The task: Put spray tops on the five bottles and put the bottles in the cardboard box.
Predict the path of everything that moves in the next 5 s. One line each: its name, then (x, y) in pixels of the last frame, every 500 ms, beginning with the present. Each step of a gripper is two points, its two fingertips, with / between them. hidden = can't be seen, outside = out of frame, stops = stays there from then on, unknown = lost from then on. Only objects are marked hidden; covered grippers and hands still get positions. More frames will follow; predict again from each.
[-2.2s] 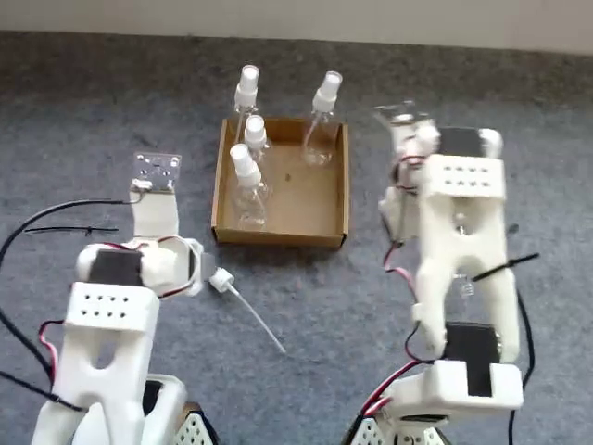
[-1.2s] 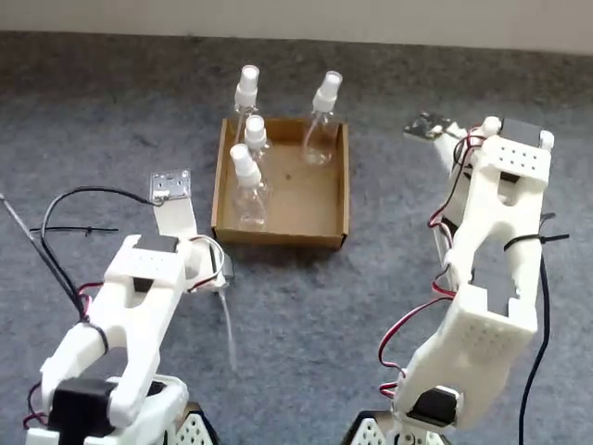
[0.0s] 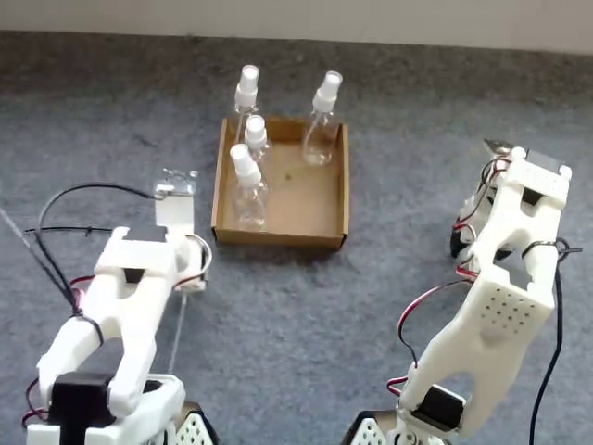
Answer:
white spray top with dip tube: (184, 296) (165, 286) (165, 286) (165, 285) (164, 282) (164, 279) (139, 209) (120, 132) (237, 115) (322, 145) (324, 137)
clear plastic bottle: (489, 271) (461, 282) (466, 286) (471, 290) (473, 290) (475, 290) hidden (318, 227) (310, 261) (313, 269) (314, 267)
left gripper: (179, 275)/(200, 275) (156, 264)/(178, 262) (156, 264)/(178, 262) (156, 264)/(178, 262) (155, 261)/(177, 259) (155, 258)/(177, 256) (128, 173)/(152, 172) (105, 105)/(149, 103) (218, 91)/(267, 98) (308, 121)/(349, 135) (309, 112)/(352, 127)
right gripper: (473, 267)/(510, 268) (454, 264)/(484, 285) (466, 286)/(481, 276) (474, 304)/(479, 271) (470, 303)/(484, 275) (465, 302)/(488, 279) (447, 232)/(482, 234) (293, 225)/(334, 209) (283, 254)/(323, 235) (280, 268)/(317, 230) (284, 266)/(319, 228)

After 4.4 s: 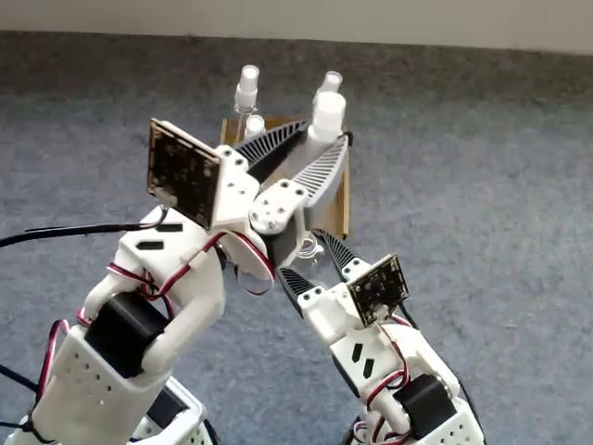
white spray top with dip tube: (322, 146) (323, 139) (327, 148) (325, 194) (316, 238) (316, 254) (329, 227) (327, 149) (329, 113) (331, 132) (327, 148)
clear plastic bottle: (312, 269) (313, 268) (314, 267) (314, 267) (314, 268) (314, 272) (325, 257) (323, 180) (316, 148) (322, 165) (322, 177)
left gripper: (308, 123)/(348, 136) (309, 114)/(351, 128) (315, 125)/(355, 140) (318, 171)/(355, 189) (303, 199)/(343, 220) (284, 187)/(324, 207) (231, 161)/(282, 182) (133, 215)/(177, 220) (120, 238)/(160, 239) (122, 242)/(162, 243) (127, 245)/(167, 246)
right gripper: (279, 268)/(316, 231) (283, 266)/(319, 229) (286, 265)/(322, 228) (287, 265)/(323, 228) (287, 265)/(323, 228) (285, 265)/(322, 229) (302, 229)/(346, 212) (304, 153)/(349, 140) (299, 110)/(345, 105) (305, 131)/(347, 129) (303, 148)/(343, 144)

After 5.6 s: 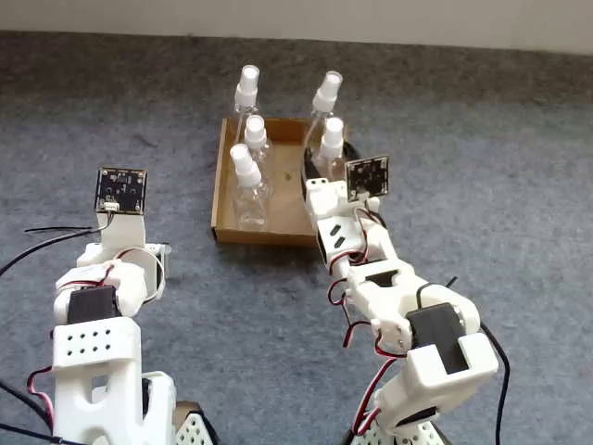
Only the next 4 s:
left gripper: (128, 246)/(168, 247) (128, 246)/(168, 247) (128, 246)/(168, 247) (128, 246)/(168, 247) (137, 246)/(167, 244) (149, 256)/(169, 253) (156, 283)/(175, 281) (163, 310)/(181, 310) (165, 315)/(183, 315)
right gripper: (307, 149)/(347, 143) (309, 149)/(355, 141) (309, 123)/(363, 114) (322, 121)/(369, 111) (337, 185)/(362, 179) (353, 251)/(363, 251) (377, 280)/(387, 279) (400, 308)/(411, 308) (405, 313)/(416, 313)

